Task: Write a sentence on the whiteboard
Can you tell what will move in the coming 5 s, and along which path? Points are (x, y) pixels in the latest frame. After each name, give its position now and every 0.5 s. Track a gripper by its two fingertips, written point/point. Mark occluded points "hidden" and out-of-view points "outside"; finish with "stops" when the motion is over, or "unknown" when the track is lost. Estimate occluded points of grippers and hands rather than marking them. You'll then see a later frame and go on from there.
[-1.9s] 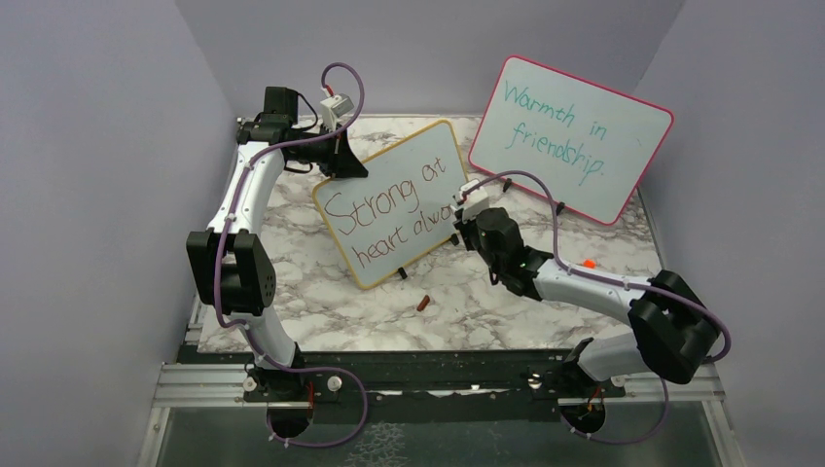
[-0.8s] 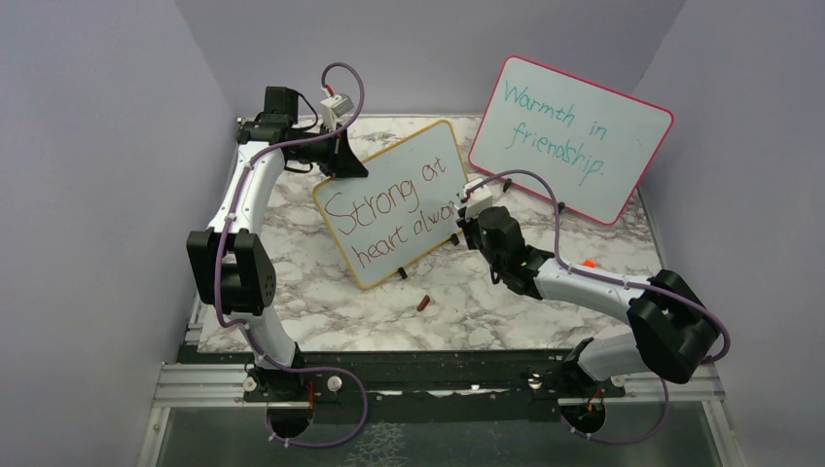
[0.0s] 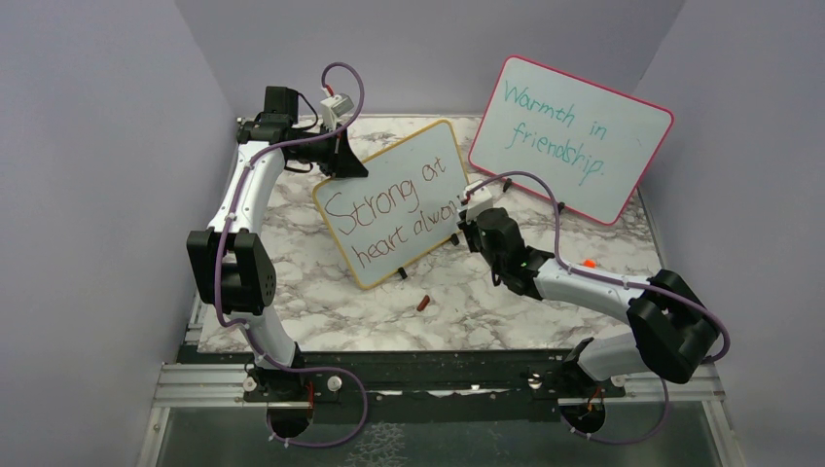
white marker pen: (467, 222) (468, 219) (469, 215) (469, 217) (470, 222) (472, 221) (475, 216) stops

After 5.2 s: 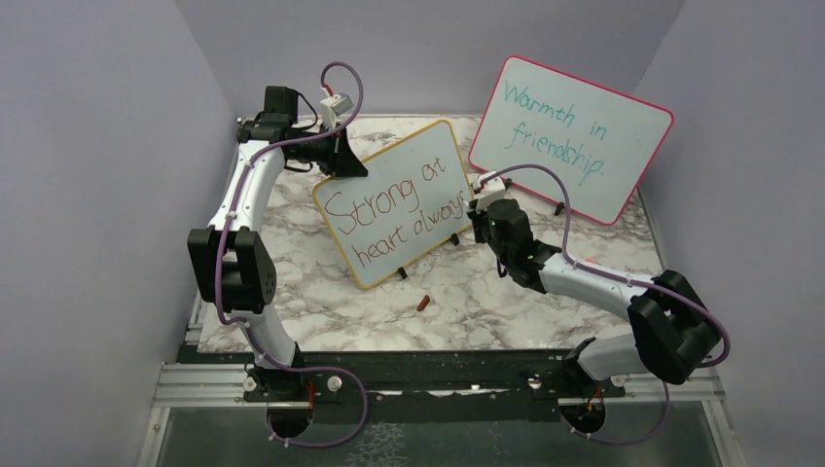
white marker pen: (477, 212) (478, 214) (482, 215) (493, 219) (502, 226) (501, 230) (498, 234) stops
robot's left gripper: (367, 172)/(367, 172) (367, 171)/(367, 171) (367, 171)/(367, 171) (361, 169)/(367, 174) (323, 146)/(350, 156) (345, 218)/(376, 226) (399, 264)/(426, 275) (424, 291)/(434, 297) (427, 297)/(434, 302) stops
robot's right gripper: (472, 214)/(476, 212) (472, 217)/(476, 216) (472, 220)/(476, 219) (487, 210)/(491, 209) (496, 218)/(499, 217) (491, 227)/(495, 225) (491, 230)/(494, 228) (493, 235)/(496, 234) stops

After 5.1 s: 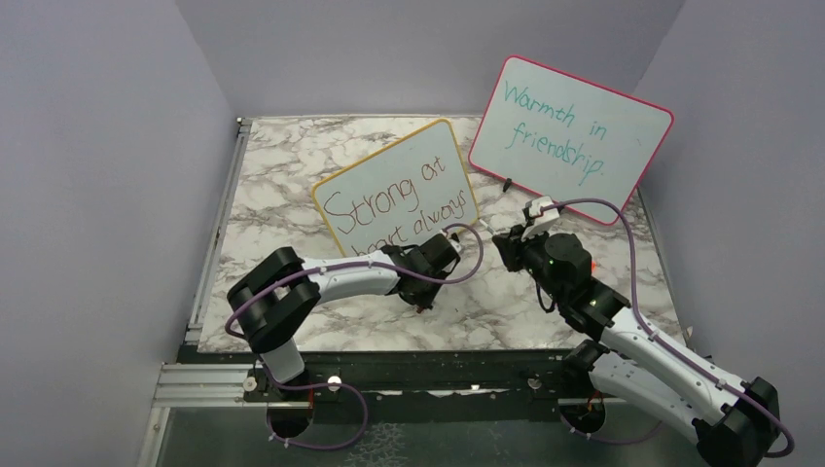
white marker pen: (500, 240) (489, 243) (478, 237) (464, 233) (453, 232) (446, 230) (443, 230) (443, 230) (445, 229) (450, 227) (447, 220)
red marker cap: (421, 307) hidden hidden (406, 211) (407, 206) (410, 208) (411, 208) (412, 208) (415, 208) (420, 208) (421, 200)
robot's left gripper: (427, 302)/(428, 303) (426, 272)/(427, 273) (412, 216)/(413, 215) (399, 201)/(400, 200) (401, 199)/(402, 197) (402, 199)/(403, 198) (405, 200)/(406, 199) (405, 200)/(405, 199) (409, 201)/(409, 200) (417, 203)/(418, 201) (419, 198)/(419, 197)
robot's right gripper: (496, 236)/(499, 234) (484, 239)/(488, 238) (476, 239)/(479, 237) (459, 234)/(462, 232) (450, 231)/(452, 229) (446, 233)/(448, 231) (446, 233)/(448, 230) (446, 233)/(448, 231) (446, 231)/(448, 229) (445, 227)/(447, 225) (440, 218)/(442, 216)

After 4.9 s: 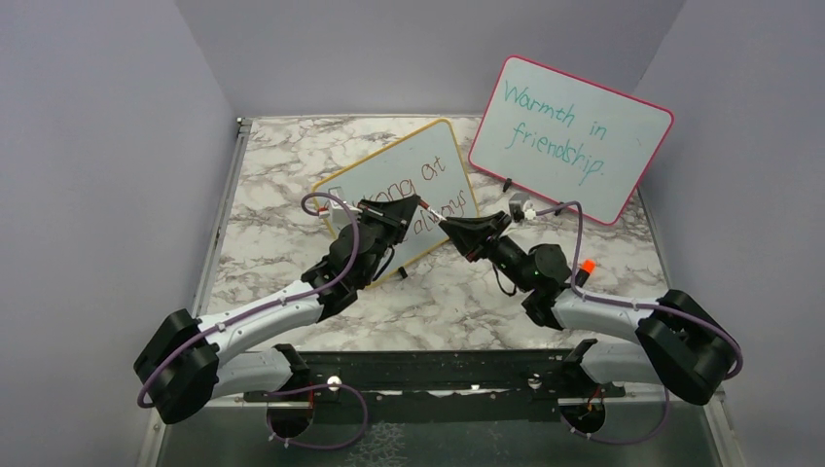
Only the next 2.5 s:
white marker pen: (447, 222) (445, 221) (453, 232) (465, 257) (469, 285) (464, 290)
red marker cap: (421, 203) (420, 201) (428, 214) (442, 242) (447, 271) (446, 272)
robot's left gripper: (418, 200)/(419, 198) (418, 199)/(419, 197) (412, 212)/(419, 205) (368, 220)/(398, 213) (312, 228)/(349, 223) (294, 233)/(333, 229)
robot's right gripper: (441, 220)/(443, 218) (440, 217)/(442, 215) (450, 219)/(452, 217) (463, 261)/(465, 260) (461, 280)/(465, 280) (470, 271)/(497, 272)

